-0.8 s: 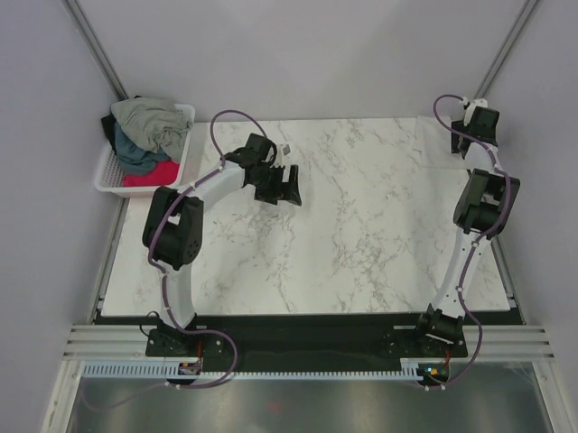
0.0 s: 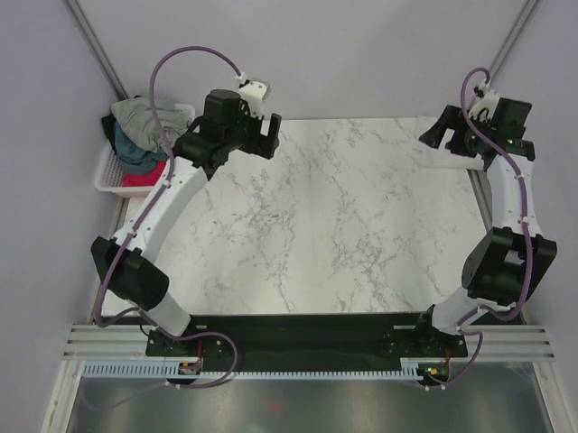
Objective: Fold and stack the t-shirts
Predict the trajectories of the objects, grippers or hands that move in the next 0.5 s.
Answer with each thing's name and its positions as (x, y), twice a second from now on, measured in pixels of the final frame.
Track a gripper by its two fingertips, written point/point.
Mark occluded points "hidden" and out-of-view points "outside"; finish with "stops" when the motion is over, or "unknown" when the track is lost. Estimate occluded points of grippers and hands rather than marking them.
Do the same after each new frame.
robot's left gripper: (248, 131)/(277, 142) (215, 135)/(247, 145)
robot's right gripper: (423, 136)/(446, 142) (439, 136)/(471, 140)

